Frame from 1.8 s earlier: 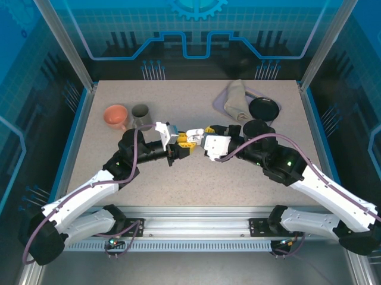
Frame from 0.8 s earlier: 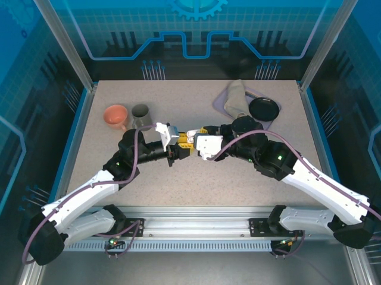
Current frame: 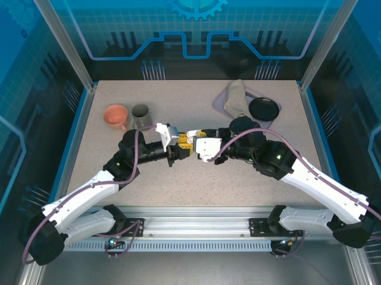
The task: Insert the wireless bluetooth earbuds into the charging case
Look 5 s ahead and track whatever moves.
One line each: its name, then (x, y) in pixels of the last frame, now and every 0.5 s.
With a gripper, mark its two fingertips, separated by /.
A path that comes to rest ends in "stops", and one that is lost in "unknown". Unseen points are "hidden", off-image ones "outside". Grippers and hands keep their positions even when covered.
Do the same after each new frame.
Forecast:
robot's right gripper: (198, 146)/(199, 136) (204, 147)/(208, 125) (211, 146)/(217, 117) (203, 151)/(204, 124) (201, 156)/(200, 132) (203, 157)/(202, 134) (206, 152)/(208, 127) (212, 155)/(216, 130) (205, 152)/(206, 132) (201, 151)/(201, 136) (199, 150)/(198, 140)

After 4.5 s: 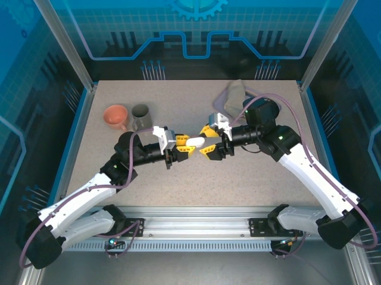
white earbud charging case: (195, 142) (197, 143) (200, 143) (201, 146) (202, 158) (202, 164) stops
robot's left gripper: (193, 142)/(195, 147) (194, 143)/(195, 148) (192, 140)/(195, 151) (180, 131)/(189, 156) (174, 131)/(185, 157) (173, 142)/(186, 161) (169, 148)/(183, 164) (161, 141)/(179, 155) (142, 139)/(163, 143) (129, 136)/(150, 136) (134, 134)/(154, 138)
robot's right gripper: (201, 151)/(201, 136) (199, 150)/(198, 140) (198, 147)/(198, 141) (204, 149)/(205, 144) (203, 159)/(205, 157) (202, 166)/(204, 165) (201, 164)/(206, 163) (206, 158)/(214, 155) (242, 135)/(256, 132) (259, 140)/(281, 139) (260, 143)/(280, 143)

